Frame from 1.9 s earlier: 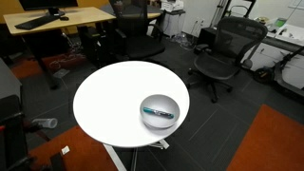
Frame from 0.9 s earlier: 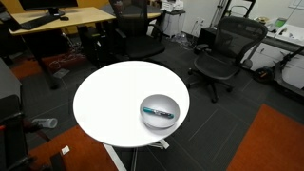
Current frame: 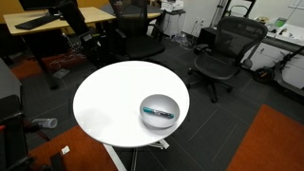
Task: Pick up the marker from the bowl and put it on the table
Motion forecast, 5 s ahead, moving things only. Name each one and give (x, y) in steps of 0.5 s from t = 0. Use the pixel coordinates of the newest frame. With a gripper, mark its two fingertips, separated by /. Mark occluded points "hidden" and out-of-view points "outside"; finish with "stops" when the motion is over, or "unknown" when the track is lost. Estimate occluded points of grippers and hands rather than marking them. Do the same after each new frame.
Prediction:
gripper: (94, 45)/(87, 33) (126, 60)/(120, 46) (146, 74)/(142, 58) (158, 88)/(156, 71) (163, 101)/(162, 83) (163, 110)/(162, 92) (159, 116)/(160, 99) (160, 119)/(161, 103) (160, 123)/(161, 107) (161, 122)/(162, 112) (164, 118)/(164, 115)

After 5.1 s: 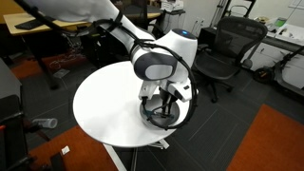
teal marker: (159, 114) (160, 103) (153, 87) (133, 76) (114, 73) (107, 83) (111, 94) (114, 102) (114, 107) stops
gripper: (164, 117)/(164, 114) (165, 106)/(165, 103) (160, 89)/(160, 86) (143, 75)/(142, 72) (120, 71)/(120, 69) (114, 82)/(113, 80) (118, 93)/(117, 91) (120, 98)/(118, 94) (126, 93)/(121, 82) (123, 71)/(116, 60) (101, 55)/(95, 47)

